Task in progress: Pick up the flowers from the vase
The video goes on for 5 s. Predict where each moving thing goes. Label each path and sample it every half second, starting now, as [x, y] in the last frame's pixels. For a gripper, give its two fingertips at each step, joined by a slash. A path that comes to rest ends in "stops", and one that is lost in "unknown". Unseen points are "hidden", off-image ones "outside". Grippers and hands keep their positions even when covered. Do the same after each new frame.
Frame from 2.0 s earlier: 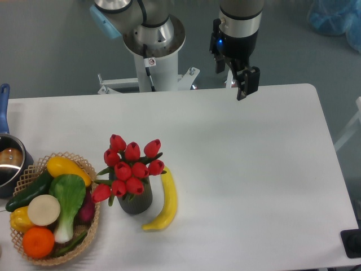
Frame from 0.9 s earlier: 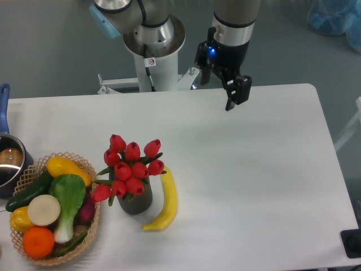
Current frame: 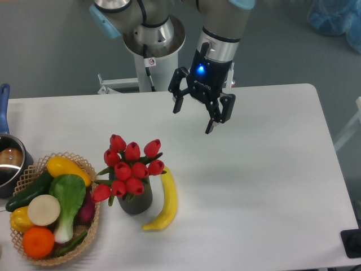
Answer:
gripper: [207, 132]/[177, 113] [205, 137]/[175, 118] [195, 137]/[167, 118] [181, 136]/[153, 117] [174, 141]/[145, 121] [181, 156]/[152, 135] [170, 166]/[143, 144] [160, 175]/[134, 151] [153, 180]/[128, 155] [146, 185]/[121, 159] [141, 187]/[118, 159]

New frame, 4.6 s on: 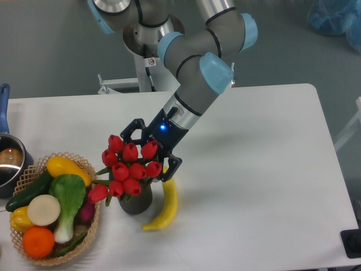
red tulip bouquet: [127, 172] [126, 172] [124, 172] [122, 173] [123, 166] [131, 155] [134, 141] [134, 131] [142, 124] [149, 120] [153, 117]
gripper: [146, 185]/[121, 159] [140, 187]/[118, 160] [134, 184]/[119, 166] [132, 182]/[120, 167] [127, 178]/[115, 163] [138, 168]/[125, 152] [138, 156]/[123, 140] [133, 146]/[118, 129] [147, 145]/[131, 128] [150, 143]/[133, 125] [150, 138]/[133, 119]

